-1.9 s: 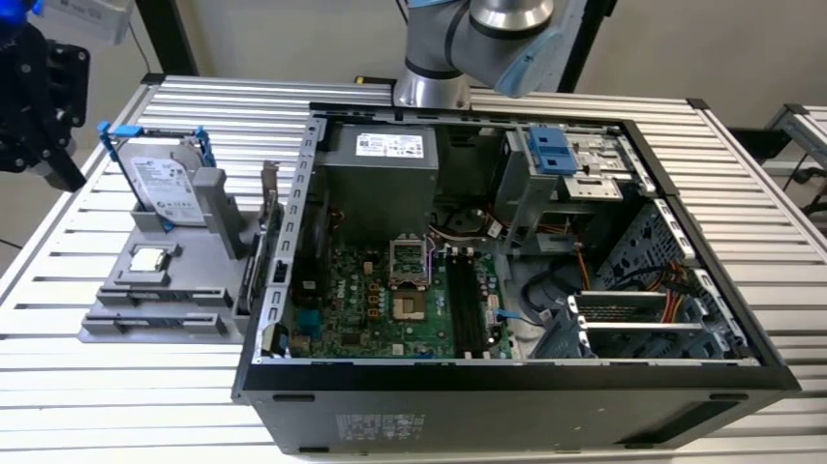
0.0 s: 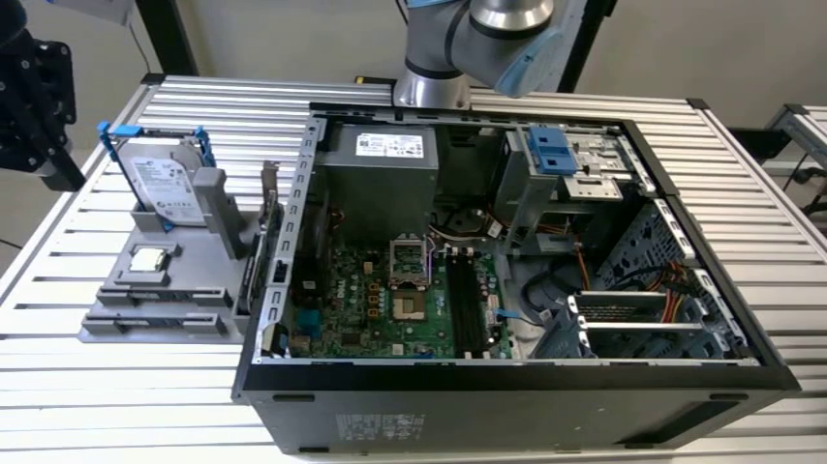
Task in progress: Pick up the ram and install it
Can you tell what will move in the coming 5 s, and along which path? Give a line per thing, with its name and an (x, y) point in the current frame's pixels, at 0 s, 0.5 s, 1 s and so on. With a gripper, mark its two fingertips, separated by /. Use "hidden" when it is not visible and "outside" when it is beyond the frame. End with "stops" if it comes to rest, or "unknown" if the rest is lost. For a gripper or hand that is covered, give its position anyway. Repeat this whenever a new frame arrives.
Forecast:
gripper: (70, 183)/(70, 183) (70, 183)/(70, 183) (69, 183)/(69, 183) (69, 183)/(69, 183) (69, 183)/(69, 183) (69, 183)/(69, 183) (69, 183)/(69, 183) (77, 136)/(42, 212) (77, 136)/(42, 212) (77, 136)/(41, 212) (86, 143)/(43, 219)

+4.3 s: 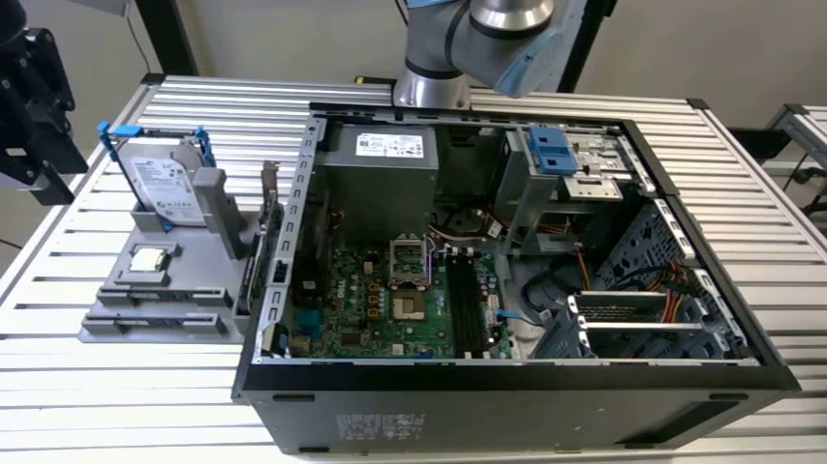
gripper: (77, 136)/(42, 212) (84, 140)/(41, 216) (87, 145)/(45, 221) (88, 146)/(45, 221) (90, 150)/(48, 225) (94, 156)/(54, 231) (98, 160)/(58, 235) (101, 165)/(63, 240) (105, 169)/(67, 244) (108, 175)/(72, 249) (113, 179)/(78, 253)

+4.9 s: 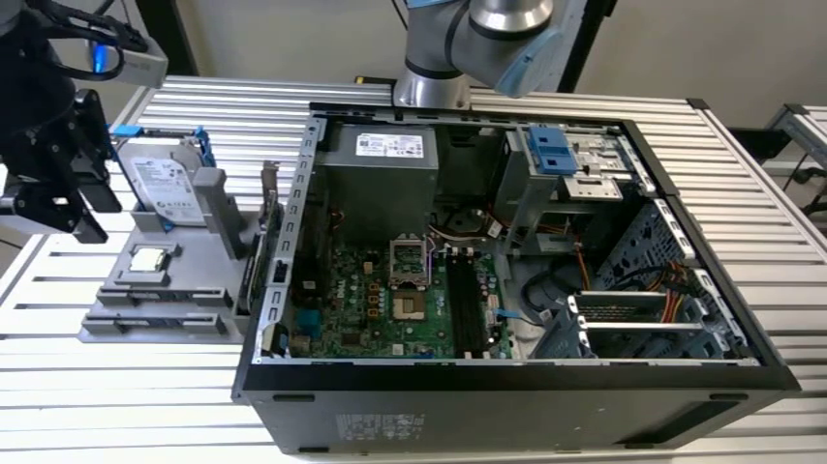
gripper: (112, 178)/(76, 253) (115, 182)/(80, 256) (117, 186)/(82, 259) (117, 186)/(82, 260) (119, 188)/(84, 262) (121, 193)/(87, 266) (124, 198)/(91, 271) (127, 202)/(94, 275) (130, 207)/(98, 280) (132, 212)/(102, 285) (135, 217)/(104, 289)

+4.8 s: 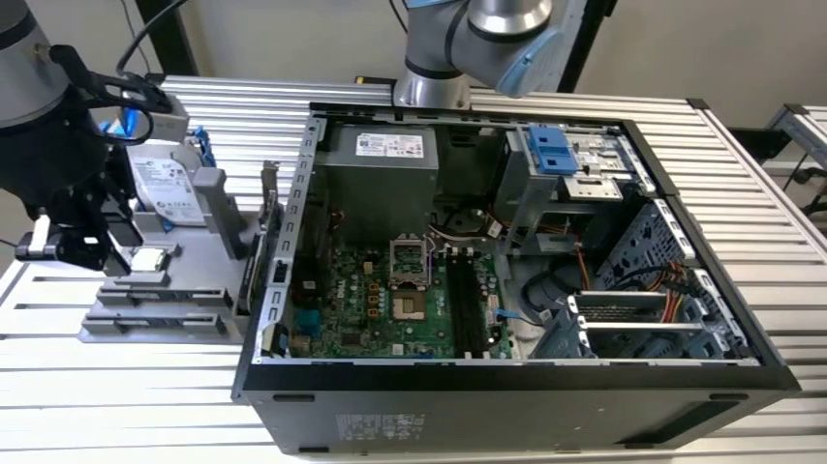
gripper: (134, 215)/(104, 287) (136, 218)/(106, 290) (137, 221)/(107, 293) (139, 225)/(108, 297) (140, 229)/(110, 301) (142, 233)/(112, 305) (143, 236)/(114, 308) (145, 240)/(116, 311) (147, 243)/(118, 314) (149, 247)/(121, 318) (149, 251)/(122, 322)

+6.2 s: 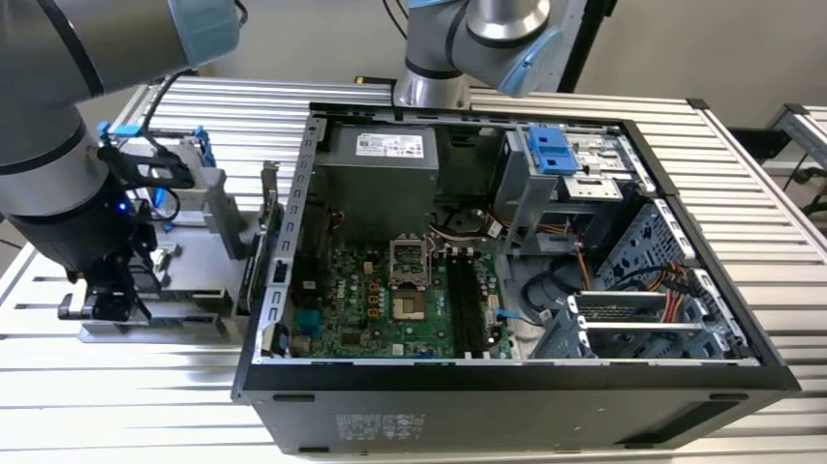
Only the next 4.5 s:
gripper: (152, 263)/(125, 334) (155, 266)/(127, 337) (157, 269)/(129, 340) (159, 272)/(130, 342) (160, 275)/(132, 345) (161, 279)/(133, 348) stops

